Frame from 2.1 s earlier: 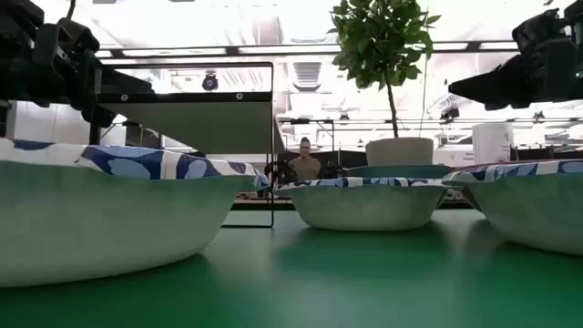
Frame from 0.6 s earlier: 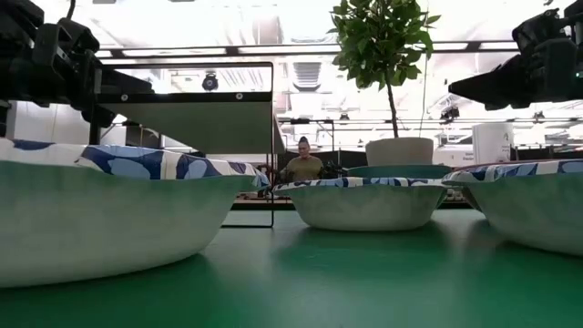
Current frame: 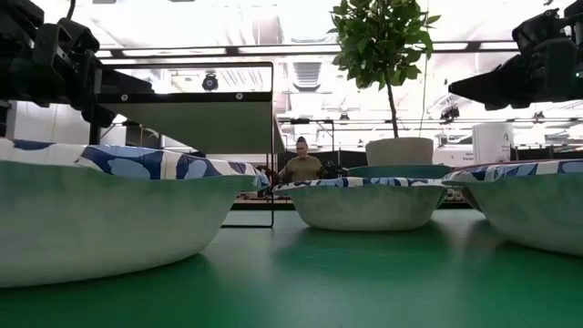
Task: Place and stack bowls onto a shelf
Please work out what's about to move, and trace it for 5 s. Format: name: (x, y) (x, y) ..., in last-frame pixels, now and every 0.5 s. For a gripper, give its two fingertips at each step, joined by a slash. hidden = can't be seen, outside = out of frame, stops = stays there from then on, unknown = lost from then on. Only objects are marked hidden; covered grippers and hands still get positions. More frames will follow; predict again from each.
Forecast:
robot's left gripper: (152, 92)/(149, 87) (152, 92)/(149, 87) (152, 92)/(149, 87) (149, 48)/(146, 41) (136, 13)/(132, 4) (134, 10)/(131, 2) outside stops
robot's right gripper: (451, 100)/(449, 101) (451, 100)/(449, 101) (451, 100)/(449, 101) (450, 38)/(448, 43) (417, 23)/(415, 29) (361, 13)/(361, 19) (357, 32)/(356, 38) (415, 129)/(413, 128) (482, 100)/(483, 100) (484, 109)/(492, 112) (491, 162)/(499, 160)

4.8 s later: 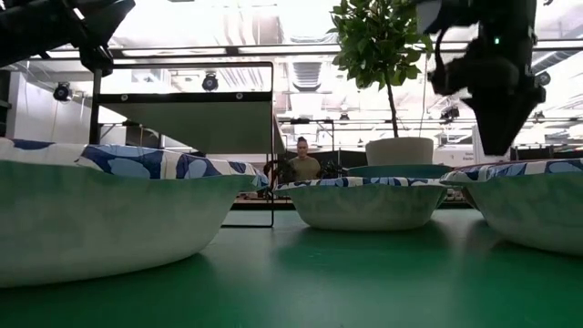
pink bowl: (508, 190) (508, 190) (469, 125) (430, 60) (334, 57) (245, 71) (218, 77) stops
robot's left gripper: (132, 0)/outside (132, 0)/outside (132, 0)/outside (132, 0)/outside (132, 0)/outside outside outside outside outside outside outside
robot's right gripper: (490, 153)/(499, 152) (489, 174)/(494, 171) (490, 146)/(490, 146) (426, 36)/(426, 37) outside (244, 66)/(244, 66) (229, 62)/(230, 63) (271, 4)/(272, 12) outside outside (389, 0)/(383, 10)

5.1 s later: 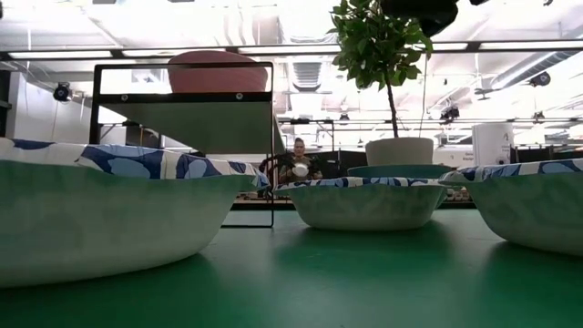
coral red bowl: hidden hidden (5, 159) (11, 60) hidden hidden (210, 39) (209, 57) stops
robot's left gripper: outside outside outside outside outside outside (202, 29)/(202, 29) (204, 40)/(203, 38) outside outside (241, 12)/(242, 6)

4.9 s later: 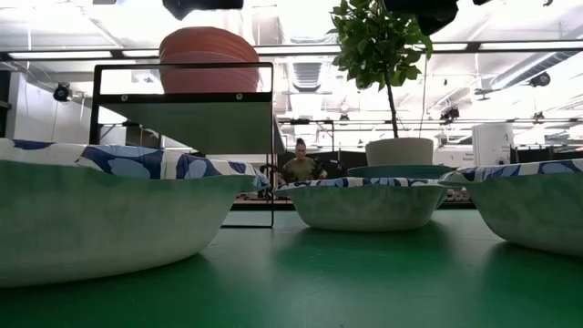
robot's left gripper: (240, 6)/outside (251, 33)/(252, 27) (237, 34)/(239, 31) (235, 42)/(237, 39) outside outside outside outside outside stops
robot's right gripper: outside/(387, 2) outside/(387, 2) outside/(387, 2) outside/(387, 2) outside outside outside (362, 61)/(364, 71) (343, 94)/(346, 101) (337, 99)/(341, 105) (340, 99)/(342, 103)

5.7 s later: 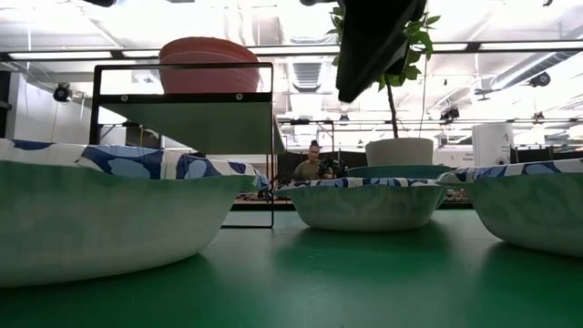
blue-patterned paper bowl: (363, 203) (363, 199) (363, 194) (337, 83) (307, 8) (275, 30) (271, 77) (267, 87) (262, 97) (258, 108) (254, 116)
robot's right gripper: (345, 95)/(347, 102) (349, 173)/(350, 175) (361, 197)/(361, 197) (352, 4)/(352, 4) outside (268, 13)/(268, 13) (268, 69)/(268, 69) (262, 76)/(262, 76) (255, 86)/(258, 85) (252, 74)/(257, 75) (251, 44)/(257, 47)

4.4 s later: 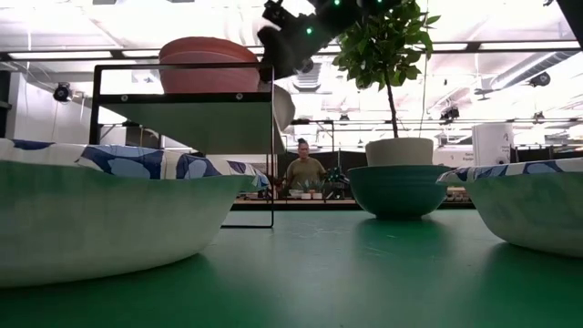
blue-patterned paper bowl: (259, 106) (254, 114) (254, 119) (253, 120) (249, 121) stops
robot's left gripper: outside outside outside outside outside outside (55, 59)/(51, 57) (68, 146)/(55, 146) (76, 163)/(68, 165) (71, 177)/(66, 179) (60, 147)/(60, 147)
robot's right gripper: (253, 79)/(258, 79) (249, 51)/(255, 54) (274, 43)/(278, 46) (290, 108)/(290, 108) (286, 103)/(286, 103) (298, 23)/(298, 23) outside outside outside outside outside

